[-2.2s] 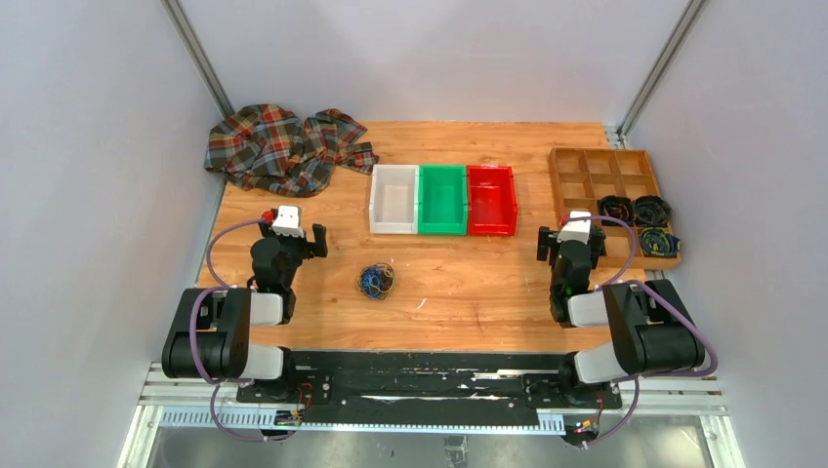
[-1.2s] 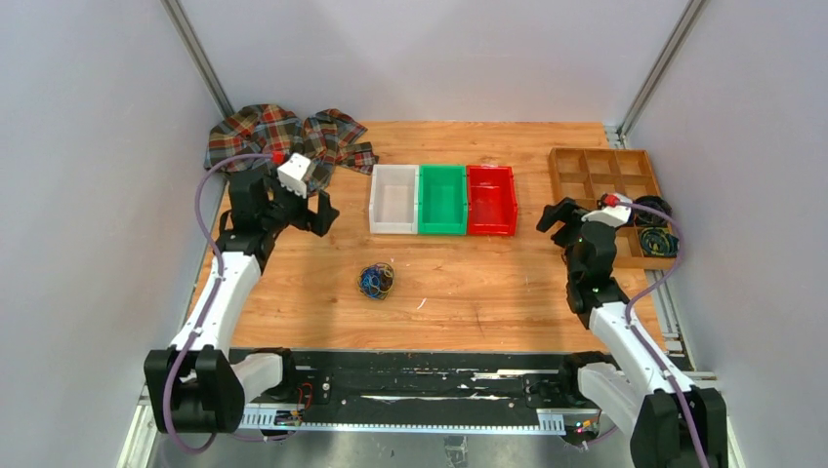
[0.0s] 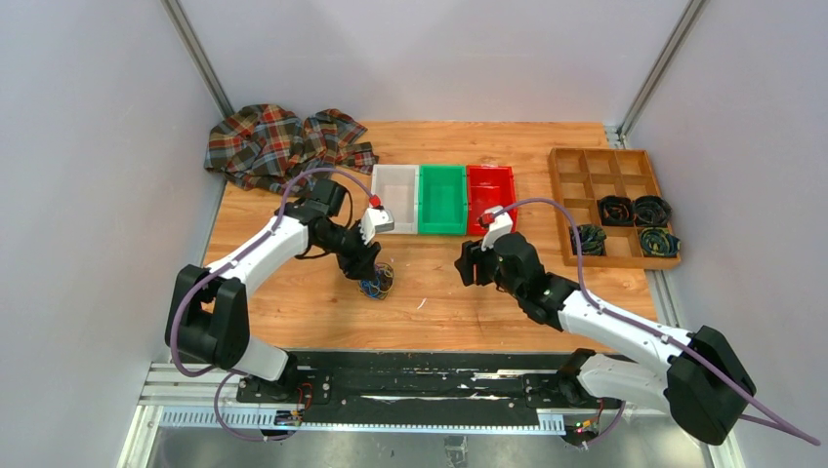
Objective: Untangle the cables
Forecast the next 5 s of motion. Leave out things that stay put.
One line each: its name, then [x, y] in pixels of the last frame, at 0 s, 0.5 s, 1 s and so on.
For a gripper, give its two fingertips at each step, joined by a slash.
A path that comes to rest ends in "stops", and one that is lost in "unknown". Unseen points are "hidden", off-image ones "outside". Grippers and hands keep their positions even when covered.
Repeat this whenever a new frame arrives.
tangled blue and yellow cable bundle: [376, 281] [376, 281] [376, 281] [377, 281] [379, 281] [381, 278] [384, 275] [398, 290] [417, 311] stops
thin dark cable: [376, 281] [376, 281] [376, 281] [377, 280] [378, 277] [379, 267] [381, 254] [381, 235] [344, 171] [304, 162] [330, 241]
thin yellow cable: [378, 281] [378, 281] [378, 281] [378, 281] [380, 281] [380, 279] [380, 277] [394, 292] [414, 313] stops
robot's left gripper: [372, 266]/[377, 279] [373, 265]/[376, 272] [374, 263]/[378, 273] [373, 263]/[378, 274] [377, 257]/[377, 257] [374, 251]/[374, 251] [376, 229]/[376, 229] [368, 180]/[368, 180] [311, 103]/[311, 103] [232, 58]/[232, 58] [310, 173]/[310, 173]
robot's right gripper: [456, 262]/[475, 255] [454, 265]/[469, 258] [444, 268]/[459, 260] [442, 270]/[456, 263] [440, 271]/[451, 264] [394, 264]/[413, 250] [362, 258]/[379, 244] [365, 264]/[375, 256] [400, 297]/[413, 289] [409, 296]/[423, 288] [410, 283]/[423, 274]

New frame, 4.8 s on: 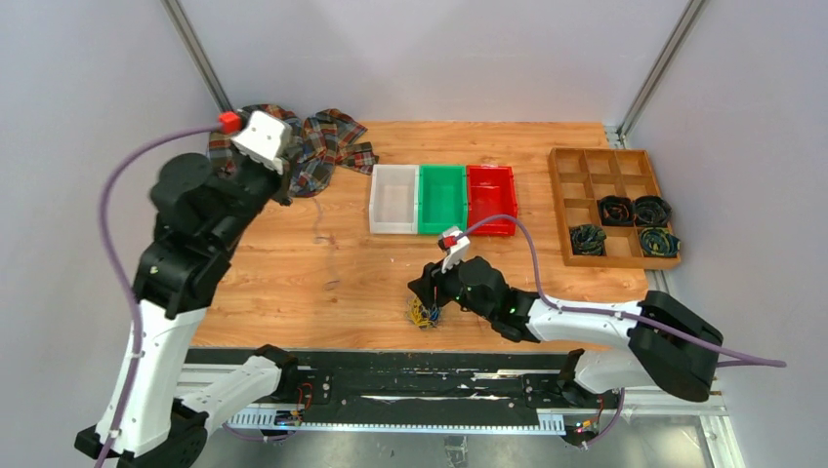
thin dark cable: [323, 242] [345, 238] [339, 239] [332, 240] [314, 266] [296, 295] [291, 303] [291, 301] [297, 287] [315, 273] [317, 268]
robot's left gripper: [301, 147]/[301, 147] [319, 195]/[319, 195] [297, 145]/[297, 145] [319, 203]/[319, 203] [313, 225]/[338, 244] [364, 252]/[379, 281] [336, 248]/[352, 274] [276, 272]/[295, 292] [319, 260]/[320, 261] [317, 231]/[337, 253] [391, 270]/[401, 291]
robot's right gripper: [408, 284]/[421, 276] [413, 283]/[427, 275] [416, 283]/[430, 274] [419, 284]/[437, 273] [431, 294]/[448, 285] [443, 305]/[458, 296] [432, 312]/[446, 304] [430, 310]/[443, 301] [433, 310]/[442, 304] [430, 311]/[436, 307] [437, 315]/[438, 314]

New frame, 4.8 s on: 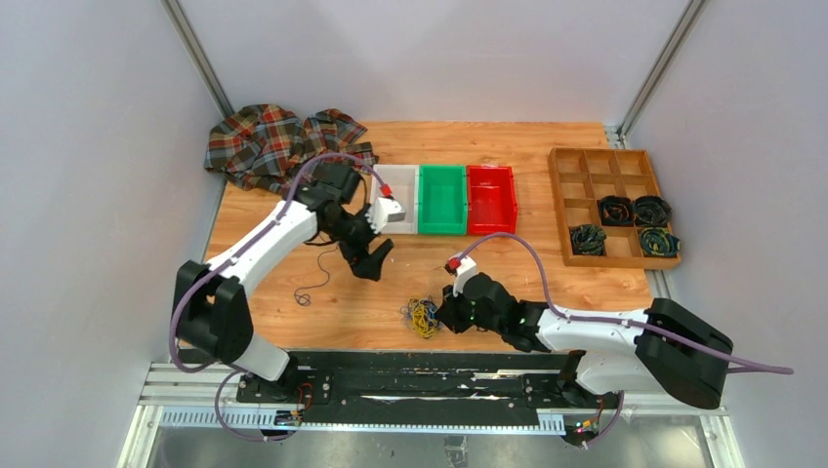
robot's left gripper: [367, 253]/[380, 278] [411, 286]/[418, 305] [421, 299]/[426, 310] [423, 307]/[424, 307] [419, 288]/[419, 289] [422, 303]/[427, 317] [430, 303]/[432, 308] [427, 304]/[431, 315] [426, 306]/[426, 306] [402, 281]/[402, 281] [419, 300]/[425, 317]

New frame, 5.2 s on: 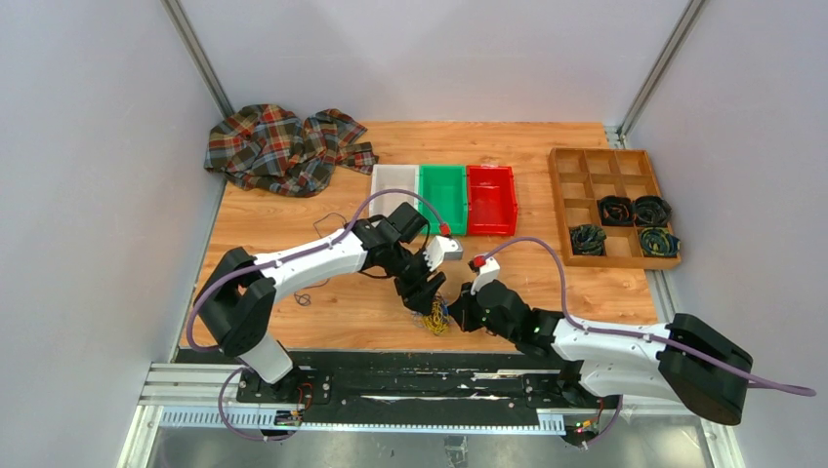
thin yellow cable: [435, 317] [430, 313] [423, 297] [412, 271] [401, 249] [391, 253] [386, 257] [395, 242] [373, 233] [379, 221] [385, 213]
robot's left gripper: [426, 299]/[431, 314] [426, 303]/[427, 304] [412, 291]/[412, 291] [398, 228]/[398, 228] [397, 229]/[397, 229] [386, 232]/[386, 232] [375, 244]/[375, 244] [372, 236]/[372, 236] [363, 227]/[363, 227] [373, 216]/[373, 216] [372, 208]/[372, 208]
robot's right gripper: [448, 309]/[448, 308] [446, 308]/[447, 308] [448, 305]/[449, 305] [457, 306]/[458, 306] [441, 271]/[466, 260] [408, 260]/[431, 243] [414, 265]/[434, 252] [444, 227]/[466, 220] [481, 210]/[510, 209] [486, 186]/[513, 186] [457, 197]/[477, 195]

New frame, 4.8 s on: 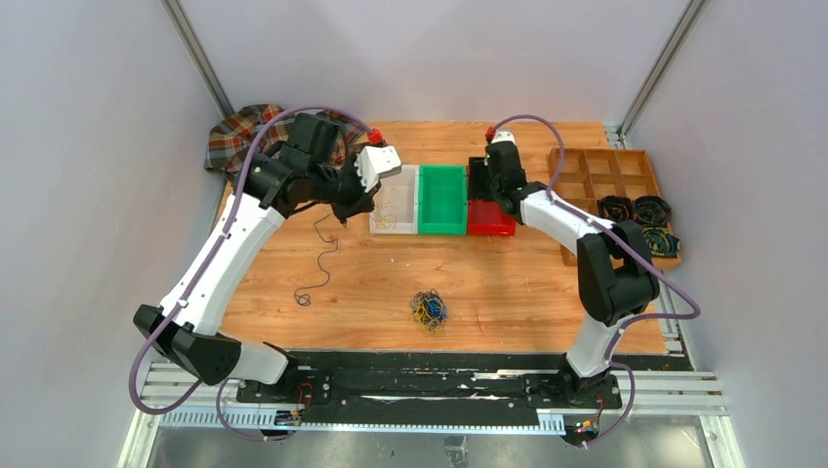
thin dark cable: [320, 261] [320, 261] [320, 261] hidden hidden [320, 261] [320, 261] [318, 270] [322, 239] [372, 220] [402, 217]
thin yellow cable: [383, 213] [390, 213] [397, 213] [426, 218] [451, 221] stops
white plastic bin: [395, 199] [380, 201] [365, 203] stops
green plastic bin: [442, 200] [428, 205] [413, 209] stops
red plastic bin: [492, 200] [476, 207] [461, 214] stops
robot's left gripper: [374, 208]/[374, 208] [371, 207]/[371, 207] [385, 208]/[385, 208] [445, 201]/[445, 201] [436, 189]/[450, 214] [322, 219]/[340, 249] [313, 245]/[331, 260] [321, 247]/[321, 247] [316, 194]/[316, 194] [382, 185]/[382, 185] [405, 188]/[405, 188]
robot's right gripper: [470, 188]/[493, 187] [442, 209]/[457, 206] [424, 208]/[452, 204] [503, 210]/[531, 215] [508, 212]/[536, 218] [501, 216]/[529, 220] [476, 230]/[503, 230] [478, 234]/[497, 233] [481, 232]/[495, 232] [487, 225]/[502, 224] [491, 223]/[507, 222]

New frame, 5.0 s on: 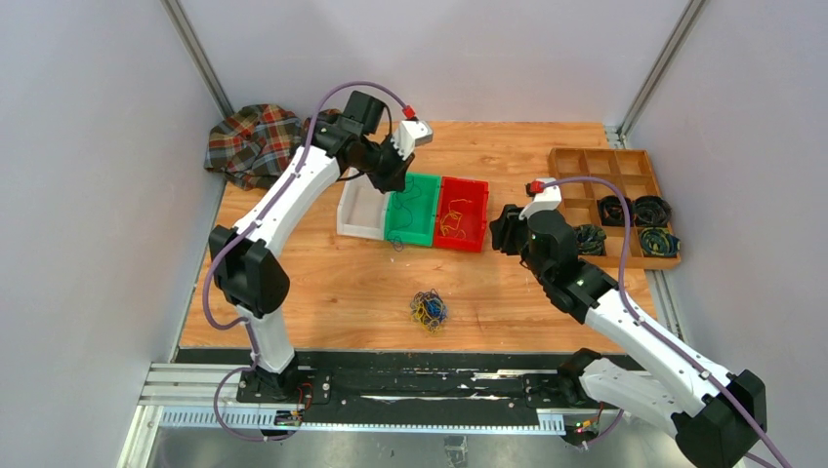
robot's left gripper: [405, 189]/[405, 189] [415, 179]/[415, 179] [418, 164]/[418, 164] [409, 201]/[409, 201] [403, 189]/[419, 211] [405, 234]/[416, 262] [419, 286]/[424, 299] [428, 299]/[429, 308] [428, 295]/[428, 295] [426, 282]/[426, 282] [427, 280]/[427, 280]
robot's right gripper: [491, 223]/[507, 222] [495, 222]/[510, 222] [491, 225]/[506, 224] [491, 224]/[505, 223] [488, 224]/[506, 223] [480, 236]/[505, 235] [464, 278]/[483, 274] [466, 280]/[482, 277] [466, 280]/[482, 277] [438, 288]/[459, 277] [427, 284]/[449, 272]

